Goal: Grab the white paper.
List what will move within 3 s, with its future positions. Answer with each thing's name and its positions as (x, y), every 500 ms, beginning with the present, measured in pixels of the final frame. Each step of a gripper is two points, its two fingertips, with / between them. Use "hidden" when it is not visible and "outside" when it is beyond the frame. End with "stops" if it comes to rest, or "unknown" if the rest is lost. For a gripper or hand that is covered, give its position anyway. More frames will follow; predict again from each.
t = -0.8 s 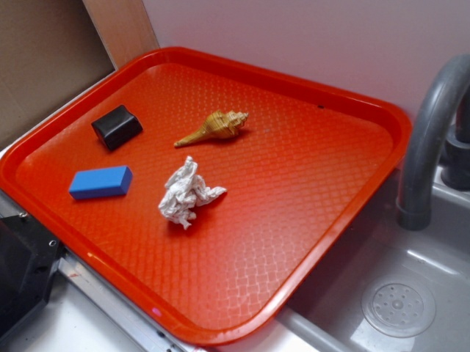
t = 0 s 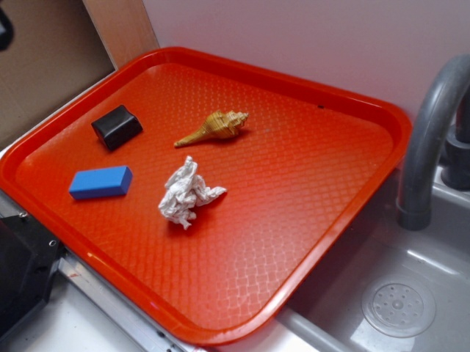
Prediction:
crumpled white paper: (187, 193) (187, 193) (187, 193) (185, 197) (183, 200) (174, 198) (167, 194)
robot's right gripper: outside/(12, 27) (102, 50)/(113, 75) (168, 110)/(171, 146) (182, 148)/(190, 191) (190, 183)/(202, 229) (188, 189)/(201, 224) (172, 148)/(181, 164)

